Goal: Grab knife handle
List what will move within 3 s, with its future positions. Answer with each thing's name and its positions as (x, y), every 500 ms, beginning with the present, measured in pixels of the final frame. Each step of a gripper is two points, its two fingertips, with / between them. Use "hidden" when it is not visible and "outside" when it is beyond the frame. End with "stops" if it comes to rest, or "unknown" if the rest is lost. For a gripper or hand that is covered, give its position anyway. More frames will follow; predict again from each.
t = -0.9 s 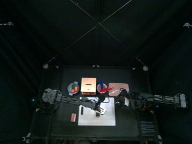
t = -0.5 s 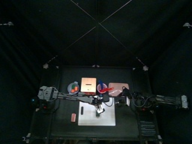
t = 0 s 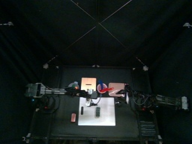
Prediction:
robot's left gripper: (96, 96)/(94, 104) (85, 90)/(85, 97) (83, 93)/(83, 101) (84, 94)/(83, 101) (84, 93)/(83, 100) (84, 92)/(84, 99) (84, 90)/(85, 97)
robot's right gripper: (115, 98)/(116, 93) (114, 97)/(115, 91) (113, 97)/(114, 92) (113, 97)/(114, 92) (113, 97)/(115, 92) (116, 95)/(117, 89) (115, 91)/(114, 86)

